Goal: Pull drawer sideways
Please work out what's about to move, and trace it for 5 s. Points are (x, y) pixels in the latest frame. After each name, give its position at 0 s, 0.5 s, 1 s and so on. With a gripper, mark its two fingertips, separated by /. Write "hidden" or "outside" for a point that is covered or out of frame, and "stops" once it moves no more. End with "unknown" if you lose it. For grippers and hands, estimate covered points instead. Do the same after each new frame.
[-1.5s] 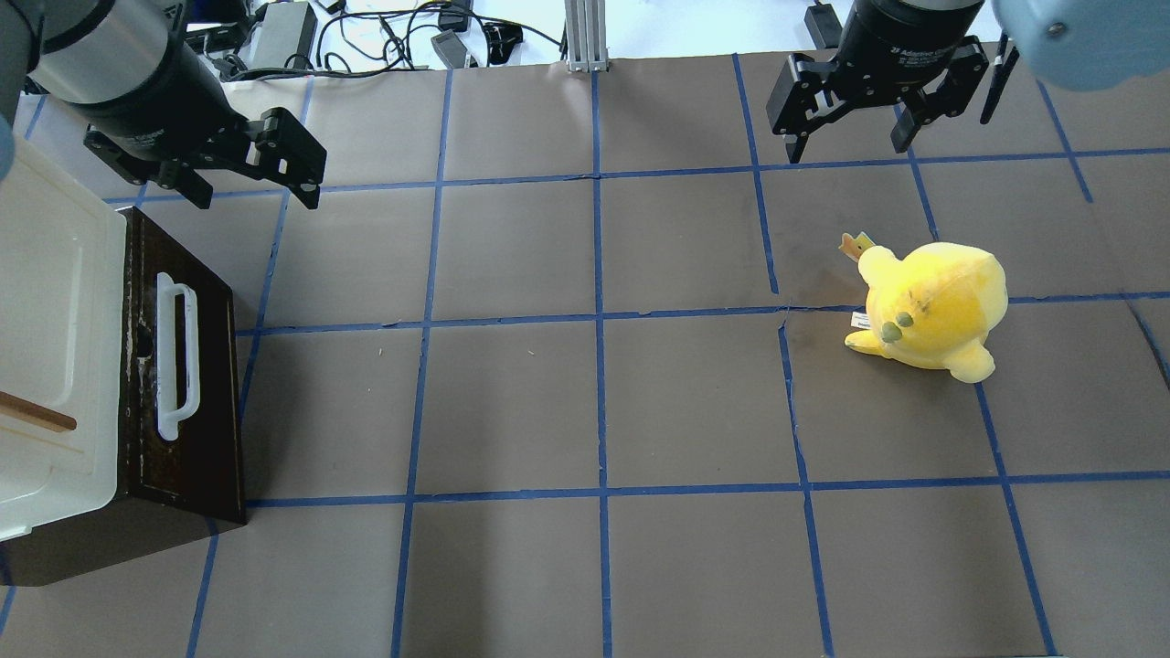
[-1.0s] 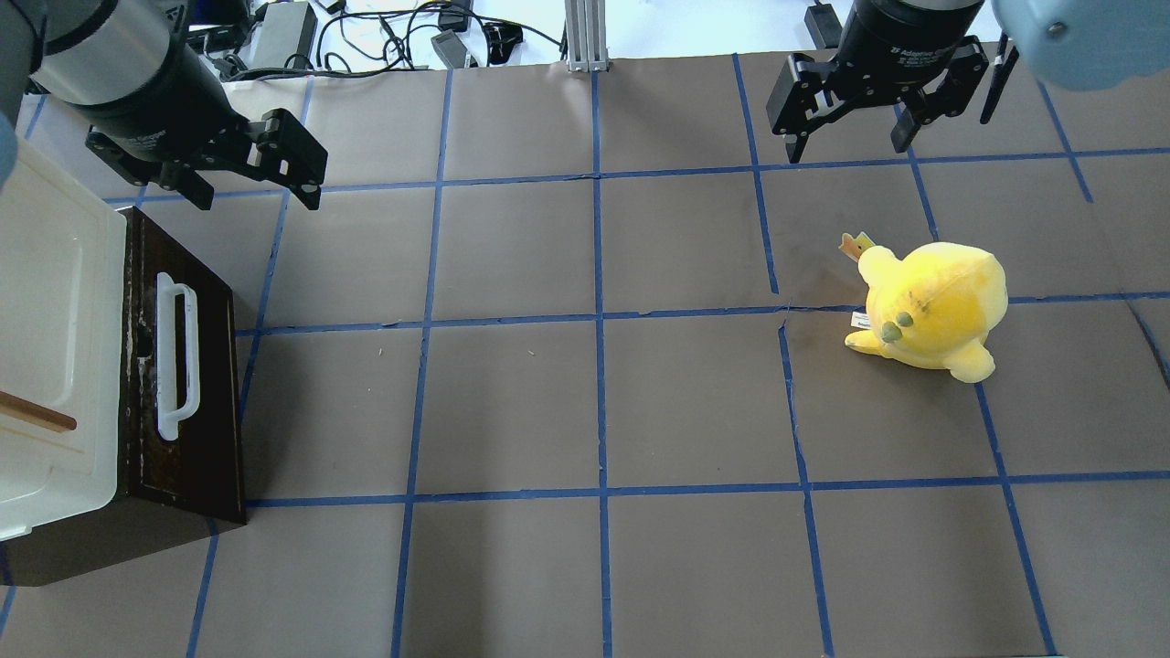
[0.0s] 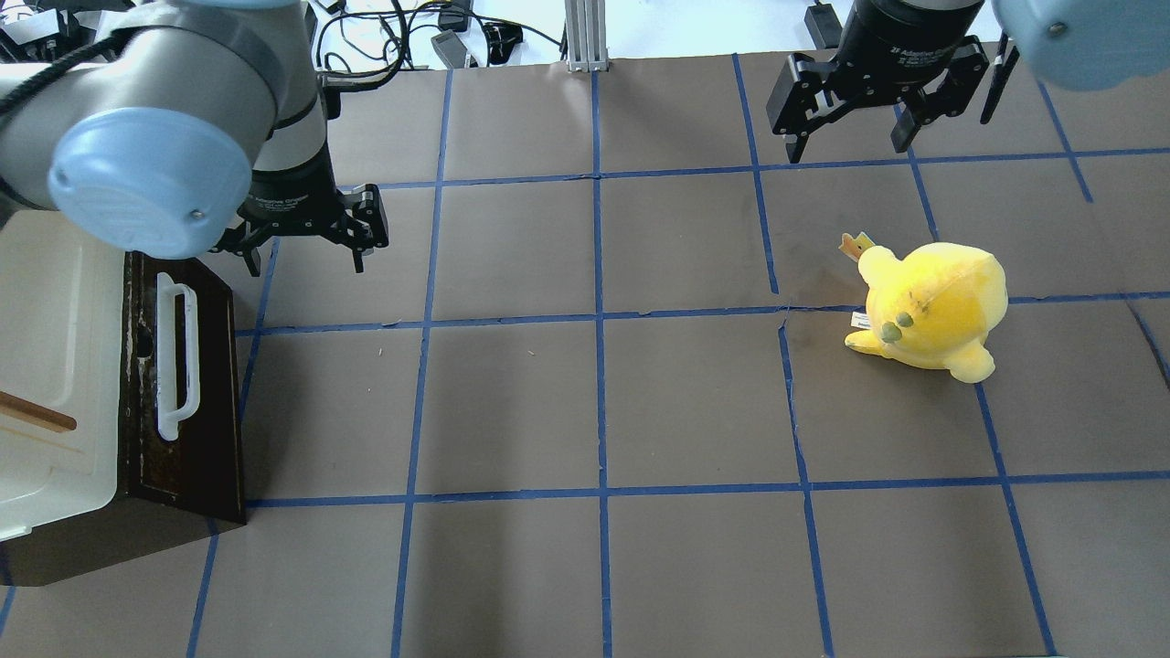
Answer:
robot's left gripper: (262, 269)/(355, 265) (244, 294)/(330, 296) (237, 322)/(315, 333) (204, 324)/(279, 348) (168, 305)/(237, 341) (158, 293)/(222, 333) (170, 297)/(228, 335) (154, 308)/(211, 345) (157, 310)/(213, 346) (162, 314)/(209, 344) (164, 315)/(203, 341)

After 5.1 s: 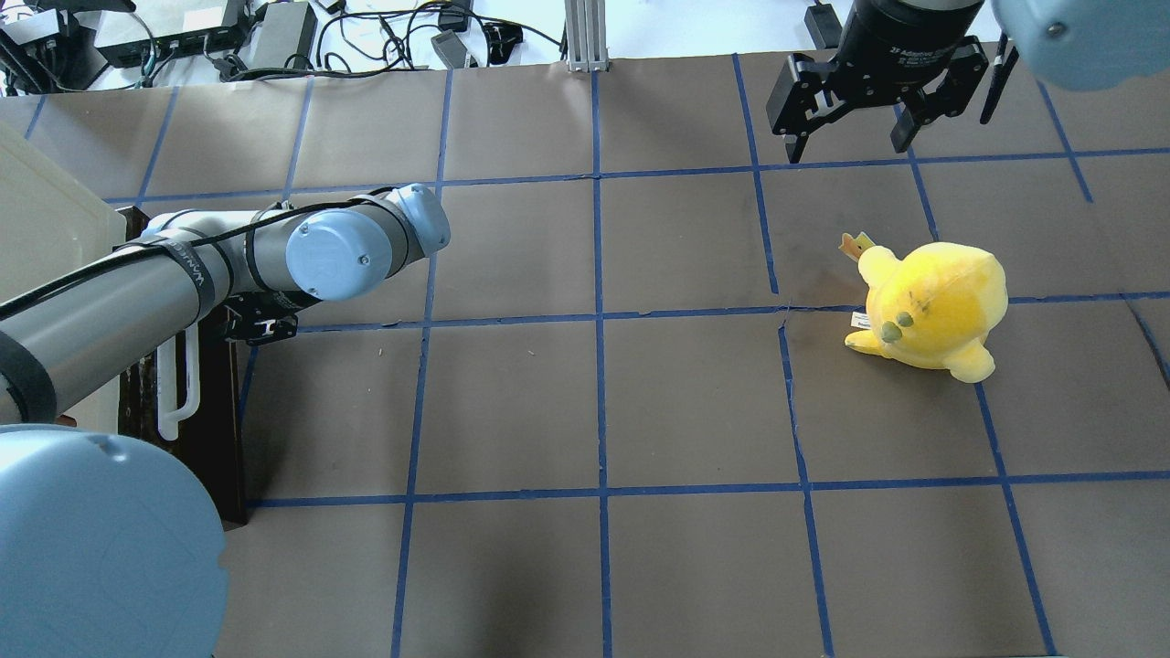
dark wooden drawer with white handle: (91, 378) (91, 378) (91, 378) (91, 378) (91, 378) (91, 378) (93, 375) (104, 369) (116, 365) (133, 362) (154, 359)
robot's left gripper: (163, 315)/(203, 340) (164, 313)/(200, 336) (169, 317)/(198, 335) (171, 318)/(196, 334) (176, 322)/(191, 331) (176, 321)/(191, 330) (179, 317)/(194, 326) (190, 311)/(205, 320) (202, 307)/(216, 316) (221, 303)/(234, 311) (241, 299)/(254, 307)

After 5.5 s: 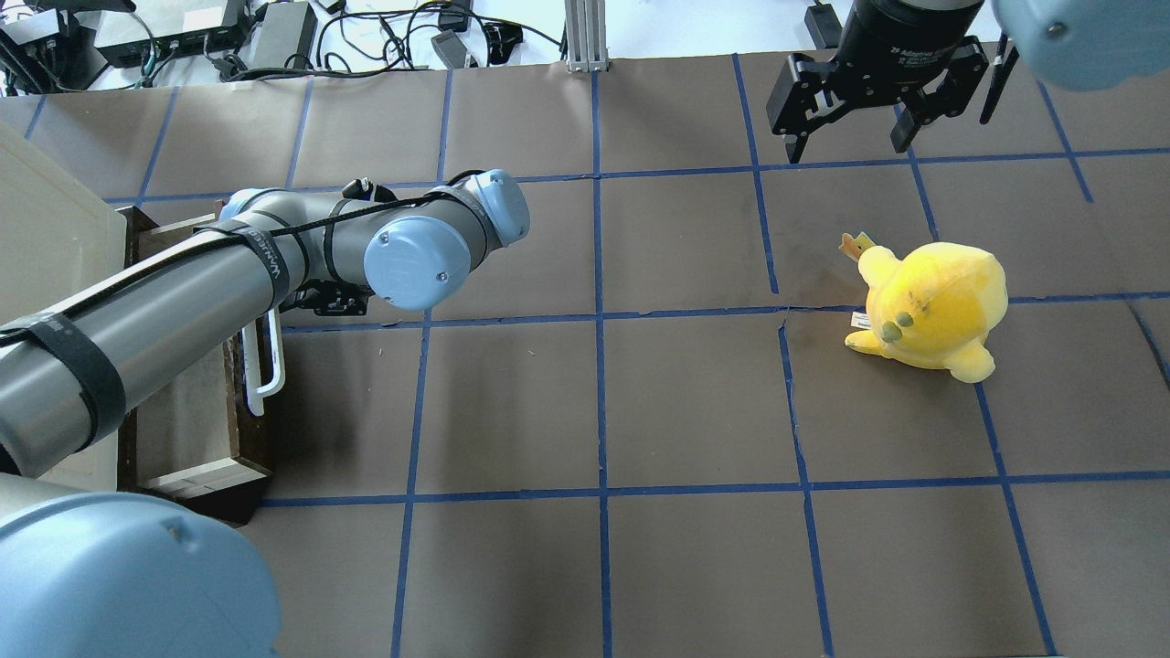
dark wooden drawer with white handle: (170, 358) (185, 355) (194, 354) (200, 353) stops
robot's left gripper: (259, 298)/(272, 306) (273, 294)/(287, 302) (283, 292)/(296, 300) (291, 290)/(304, 298) (289, 287)/(308, 298) (276, 253)/(335, 294) (287, 189)/(361, 230) (276, 181)/(368, 200) (267, 175)/(367, 186) (263, 188)/(357, 191) (255, 191)/(351, 193)

